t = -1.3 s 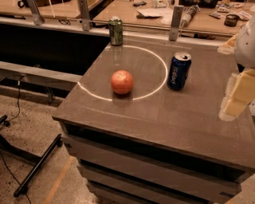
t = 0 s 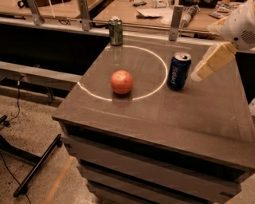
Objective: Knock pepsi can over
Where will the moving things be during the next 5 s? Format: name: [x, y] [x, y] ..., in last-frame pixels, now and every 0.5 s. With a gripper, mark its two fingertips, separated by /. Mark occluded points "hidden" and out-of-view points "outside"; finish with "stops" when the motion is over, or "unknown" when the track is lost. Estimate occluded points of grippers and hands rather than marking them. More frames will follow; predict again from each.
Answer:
blue pepsi can: [179, 71] [179, 71] [179, 71] [179, 71] [179, 71] [179, 71] [178, 72] [178, 70] [185, 62] [194, 59] [202, 61]
robot gripper: [194, 78]/[209, 28] [187, 77]/[204, 34] [179, 76]/[199, 39] [173, 75]/[195, 44] [171, 74]/[191, 45] [169, 72]/[188, 47] [169, 65]/[178, 51] [169, 63]/[177, 50] [174, 56]/[181, 42] [180, 55]/[186, 41] [184, 60]/[188, 45]

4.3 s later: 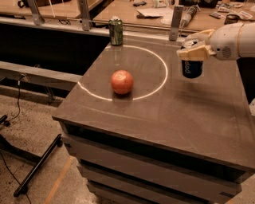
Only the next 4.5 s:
blue pepsi can: [192, 59] [200, 60] [201, 64] [199, 68] [197, 72] [193, 75] [190, 78] [185, 82] [179, 86] [176, 89]
robot gripper: [178, 53]/[185, 39] [182, 58]/[188, 44] [182, 63]/[187, 48] [180, 68]/[184, 53] [178, 73]/[181, 57] [176, 76]/[178, 61] [173, 79]/[174, 65] [173, 89]/[174, 65] [173, 98]/[174, 65] [173, 104]/[174, 65]

